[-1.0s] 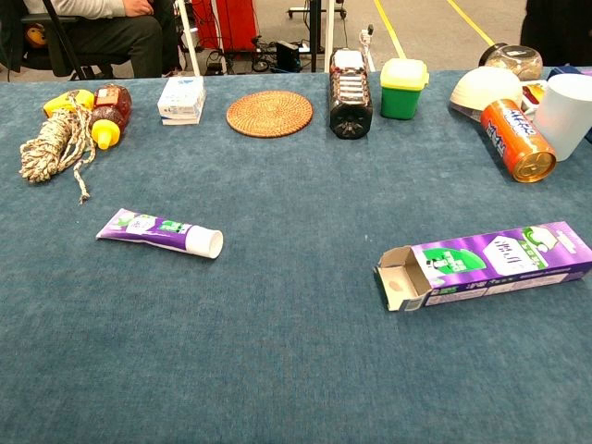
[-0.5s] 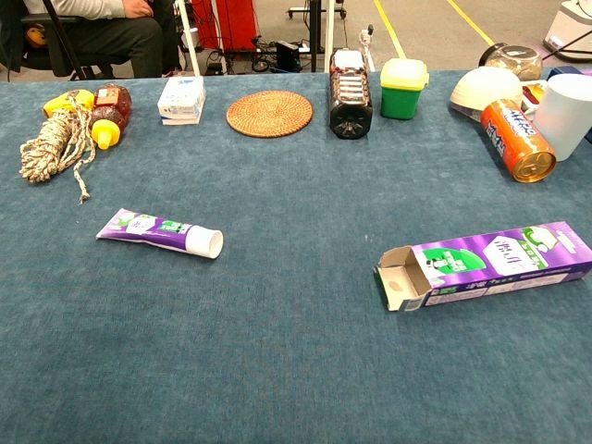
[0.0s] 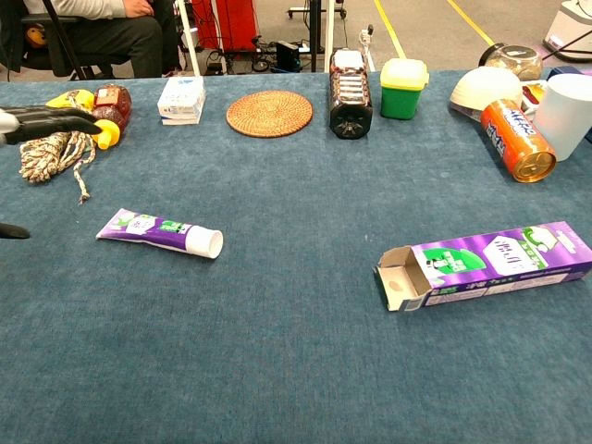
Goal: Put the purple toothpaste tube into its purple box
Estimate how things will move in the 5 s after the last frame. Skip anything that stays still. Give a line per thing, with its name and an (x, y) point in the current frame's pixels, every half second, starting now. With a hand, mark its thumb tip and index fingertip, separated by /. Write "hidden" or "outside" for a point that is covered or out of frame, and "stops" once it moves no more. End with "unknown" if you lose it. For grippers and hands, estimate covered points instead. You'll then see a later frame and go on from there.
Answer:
purple toothpaste tube: (161, 233) (161, 233) (161, 233) (168, 229) (150, 205) (86, 134) (23, 85) (7, 89) (26, 103) (68, 121) (138, 145)
purple toothpaste box: (487, 265) (487, 265) (487, 265) (487, 265) (487, 265) (487, 265) (487, 265) (487, 265) (478, 251) (442, 222) (390, 205)
left robot hand: (29, 235)/(101, 130) (86, 246)/(157, 155) (121, 245)/(175, 181) (139, 234)/(170, 198) (123, 208)/(131, 186) (56, 140)/(63, 117) outside outside outside (31, 125)/(37, 101) (106, 148)/(113, 124)
right robot hand: outside outside outside outside outside outside (551, 314)/(475, 229) (527, 299)/(463, 221) (508, 282)/(466, 222) (459, 248)/(434, 191) (405, 232)/(386, 174)

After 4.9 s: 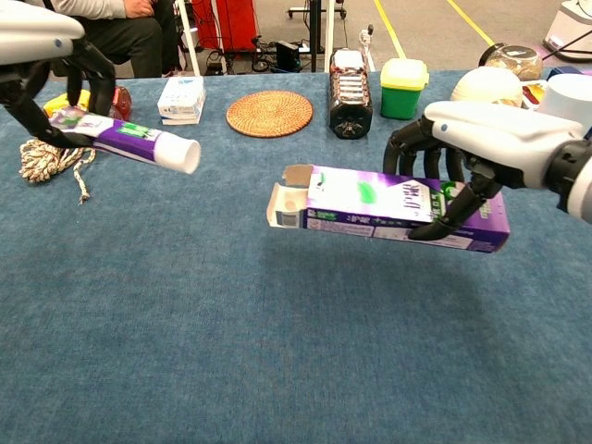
purple toothpaste tube: (125, 140) (192, 166) (203, 164) (210, 161) (223, 166) (250, 172) (257, 130) hidden hidden hidden hidden
purple toothpaste box: (394, 208) (373, 194) (371, 197) (370, 199) (363, 201) (356, 197) (357, 166) (390, 92) (394, 113) (438, 206) (448, 211)
left robot hand: (92, 142)/(98, 118) (166, 172)/(171, 147) (178, 167)/(183, 144) (185, 164)/(190, 141) (198, 172)/(204, 147) (228, 181)/(232, 155) (47, 149)/(185, 89) outside outside outside outside
right robot hand: (411, 235)/(389, 177) (384, 221)/(372, 162) (380, 226)/(365, 165) (379, 229)/(364, 167) (373, 231)/(358, 168) (367, 227)/(352, 165) (369, 199)/(360, 136) (400, 127)/(400, 60) (409, 150)/(405, 82) (453, 228)/(426, 180) (463, 228)/(412, 154)

